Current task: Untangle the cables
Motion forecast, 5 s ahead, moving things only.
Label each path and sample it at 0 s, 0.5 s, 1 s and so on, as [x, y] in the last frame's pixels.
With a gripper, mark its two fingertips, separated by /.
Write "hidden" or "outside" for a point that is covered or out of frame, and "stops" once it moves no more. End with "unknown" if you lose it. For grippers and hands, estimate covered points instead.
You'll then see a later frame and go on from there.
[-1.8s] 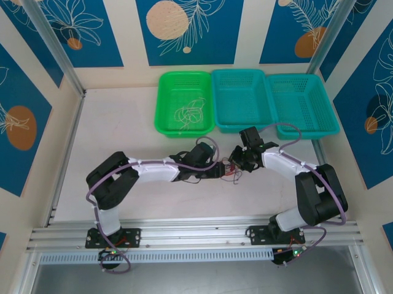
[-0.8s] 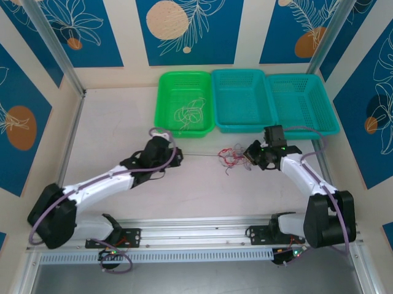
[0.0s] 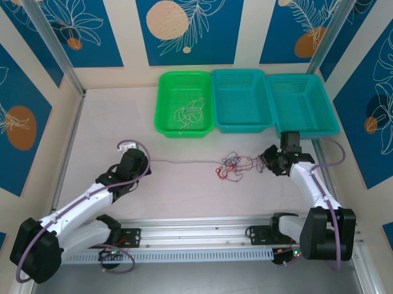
black cable: [206, 162] [210, 172] [212, 178] [211, 178] [204, 173] [191, 166] [187, 168] [185, 167] [180, 159] [178, 144] [192, 129]
black cable: [235, 166] [234, 167] [233, 168] [233, 168] [236, 165] [237, 163] [232, 164] [240, 166] [252, 168] stops
black cable: [257, 163] [248, 163] [242, 163] [242, 163] [251, 163] [267, 168] [269, 175] [271, 175] stops
thin red cable: [240, 167] [237, 168] [235, 169] [234, 169] [240, 167] [246, 162] [242, 161] [246, 167] [252, 173] stops
knotted red cable: [222, 172] [221, 171] [221, 171] [222, 170] [228, 171] [237, 176] [237, 177] [237, 177] [238, 176] [241, 178] [241, 179]
robot's left gripper: [142, 160]/[142, 160] [145, 167]/[156, 166] [202, 159]/[209, 167] [214, 172]/[222, 177] [212, 174]/[212, 174] [174, 155]/[174, 155] [177, 158]/[177, 158] [173, 155]/[173, 155] [140, 152]/[140, 152] [154, 139]/[154, 139] [190, 89]/[190, 89]
robot's right gripper: [263, 159]/[264, 160] [251, 157]/[252, 158] [247, 155]/[248, 156] [247, 155]/[248, 156] [251, 157]/[251, 158] [279, 163]/[280, 166] [251, 153]/[263, 162] [223, 163]/[234, 164] [257, 165]/[257, 165] [245, 159]/[252, 164] [236, 141]/[246, 145]

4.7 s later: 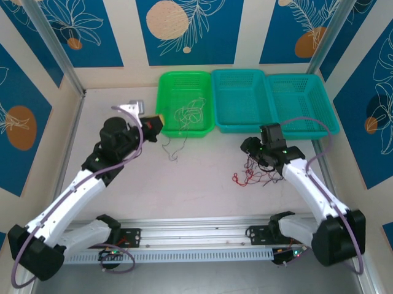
black cable: [177, 138] [202, 122] [228, 106] [239, 98] stops
black cable: [252, 168] [252, 168] [252, 168] [252, 168] [252, 168] [249, 167] [239, 165] [214, 157] [216, 156] [218, 155] [220, 157]
thin red cable: [255, 175] [255, 175] [255, 175] [255, 175] [255, 175] [253, 175] [244, 173] [221, 168] [227, 165] [233, 162] [248, 163]
knotted red cable: [241, 179] [241, 179] [241, 179] [241, 179] [241, 179] [238, 179] [229, 177] [210, 174] [220, 172] [231, 170] [244, 167]
robot's left gripper: [162, 117]/[162, 117] [214, 67]/[214, 67] [240, 61]/[240, 61] [227, 75]/[243, 80] [206, 58]/[225, 67] [189, 115]/[206, 123] [182, 131]/[198, 139] [180, 153]/[193, 157] [195, 153]/[199, 151] [194, 149]/[194, 149] [177, 149]/[177, 149]
robot's right gripper: [245, 147]/[254, 153] [238, 138]/[251, 143] [238, 140]/[256, 147] [241, 141]/[259, 150] [245, 145]/[262, 157] [242, 157]/[258, 169] [237, 167]/[238, 168] [212, 162]/[212, 162] [204, 158]/[204, 158] [214, 155]/[215, 155] [256, 163]/[256, 164]

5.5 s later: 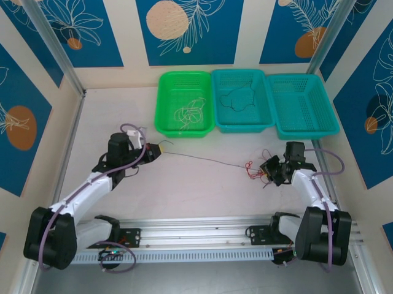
black cable: [214, 160] [200, 159] [168, 163] [170, 163] [171, 163] [177, 163] [181, 159] [185, 153] [203, 151] [221, 149] [244, 142]
thin red cable: [262, 168] [264, 167] [218, 171] [214, 172] [210, 173] [203, 177] [196, 183] [192, 187] [193, 178] [194, 168] [190, 164]
knotted red cable: [253, 171] [259, 167] [204, 171] [201, 174] [199, 175] [191, 179] [187, 176] [188, 168] [183, 170] [179, 172] [171, 176]
robot's left gripper: [162, 148]/[162, 148] [129, 145]/[129, 145] [121, 149]/[121, 149] [133, 145]/[133, 145] [139, 146]/[139, 146] [138, 145]/[142, 144] [151, 150]/[160, 149] [180, 164]/[189, 161] [198, 160]/[204, 155] [195, 157]/[195, 157] [157, 169]/[157, 169]
robot's right gripper: [262, 168]/[264, 171] [269, 170]/[270, 172] [266, 166]/[268, 170] [198, 161]/[205, 159] [173, 179]/[180, 173] [182, 181]/[182, 180] [191, 152]/[191, 152] [189, 148]/[189, 148] [185, 148]/[185, 148] [211, 134]/[211, 134] [267, 116]/[267, 116]

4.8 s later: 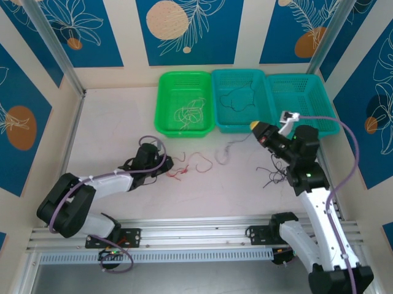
black cable: [232, 148] [263, 135] [253, 84] [244, 100] [235, 116] [237, 117] stops
black cable: [276, 173] [277, 173] [277, 173] [277, 173] [277, 173] [277, 173] [277, 173] [277, 173] [277, 173] [277, 167] [276, 152]
thin red cable: [194, 163] [184, 166] stops
knotted red cable: [176, 173] [162, 179] stops
robot's left gripper: [171, 161]/[172, 161] [156, 168]/[156, 168] [147, 161]/[163, 158] [146, 159]/[163, 158] [146, 158]/[163, 158] [146, 160]/[164, 159] [152, 163]/[168, 164] [157, 160]/[172, 163] [178, 165]/[187, 178] stops
robot's right gripper: [252, 124]/[252, 124] [271, 98]/[271, 98] [262, 54]/[262, 54] [243, 49]/[244, 50] [235, 103]/[235, 103] [243, 99]/[243, 100] [244, 95]/[252, 114] [259, 105]/[270, 121] [282, 152]/[290, 173] [277, 182]/[279, 187] [278, 156]/[278, 156]

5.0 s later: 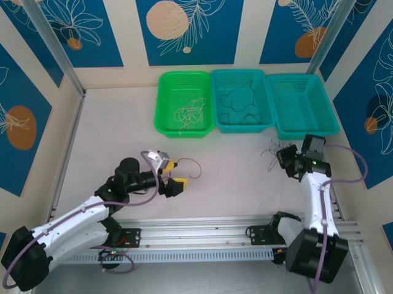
black cable: [276, 152] [243, 119] [245, 100] [244, 112] stops
thin red cable: [184, 168] [184, 168] [184, 168] [184, 168] [184, 168] [182, 168] [181, 165] [180, 162] [178, 161] [173, 163] [169, 166]
knotted red cable: [161, 181] [161, 181] [161, 181] [161, 181] [161, 181] [160, 181] [164, 178] [169, 176] [183, 175] [211, 176] [239, 177]
robot's left gripper: [178, 165]/[188, 180] [178, 165]/[188, 181] [171, 163]/[183, 177] [151, 161]/[169, 166] [144, 167]/[160, 163] [146, 171]/[159, 165] [144, 166]/[158, 161] [164, 155]/[174, 153] [177, 153]/[177, 153] [155, 145]/[155, 145] [144, 144]/[144, 144]
robot's right gripper: [278, 156]/[278, 157] [248, 119]/[248, 119] [249, 97]/[250, 99] [250, 104]/[257, 111] [208, 139]/[218, 139] [166, 173]/[177, 171] [177, 175]/[177, 175] [191, 165]/[191, 164] [182, 164]/[183, 164] [224, 167]/[226, 168] [256, 174]/[260, 176]

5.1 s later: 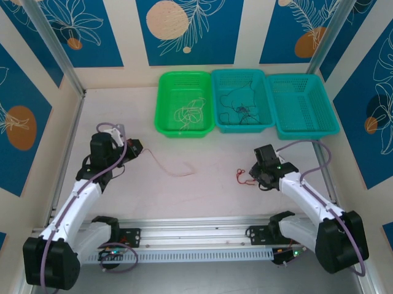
thin red cable: [168, 166] [153, 160] [157, 160] [170, 152] [265, 118] [296, 104] [295, 104] [292, 109] stops
robot's left gripper: [141, 143]/[142, 143] [148, 140]/[148, 139] [154, 140]/[154, 140] [151, 142]/[159, 142] [153, 142]/[162, 145] [155, 142]/[165, 146] [155, 143]/[165, 147] [156, 144]/[165, 148] [162, 147]/[171, 153] [207, 173]/[213, 185] [219, 173]/[225, 190]
robot's right gripper: [255, 172]/[262, 177] [198, 162]/[217, 157] [161, 167]/[170, 156] [183, 142]/[183, 142] [269, 100]/[269, 100] [306, 94]/[306, 94] [305, 87]/[307, 103] [299, 98]/[307, 115] [284, 108]/[295, 125] [256, 159]/[268, 174] [249, 179]/[252, 183]

